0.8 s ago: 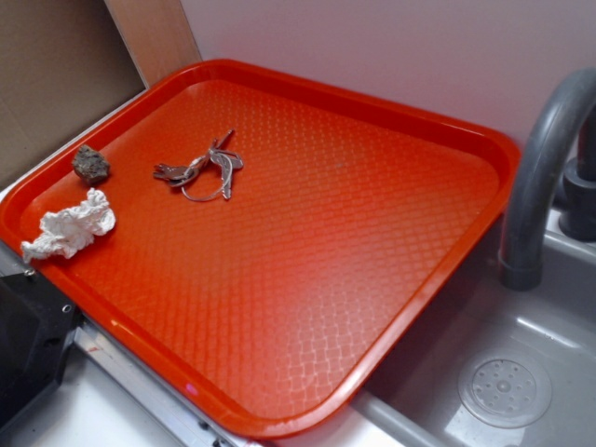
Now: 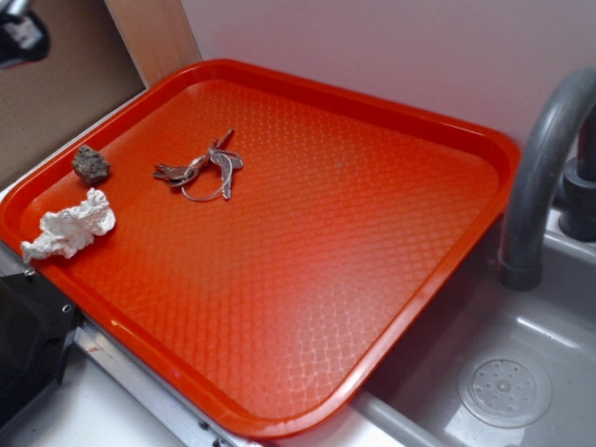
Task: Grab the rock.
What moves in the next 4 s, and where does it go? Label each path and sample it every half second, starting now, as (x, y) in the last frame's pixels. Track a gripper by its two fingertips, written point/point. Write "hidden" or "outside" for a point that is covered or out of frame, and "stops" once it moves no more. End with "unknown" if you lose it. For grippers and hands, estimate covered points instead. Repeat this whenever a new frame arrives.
dark brown rock: (91, 165) (91, 165) (91, 165) (91, 165) (93, 164) (94, 164) (95, 163) (93, 168) (91, 125)
robot's right gripper: outside/(34, 47) (31, 98)/(95, 57) (51, 121)/(102, 72) (64, 144)/(106, 99) (76, 168)/(123, 128) (84, 187)/(133, 151) (88, 181)/(131, 150) (93, 181)/(128, 157) (78, 139)/(121, 119)

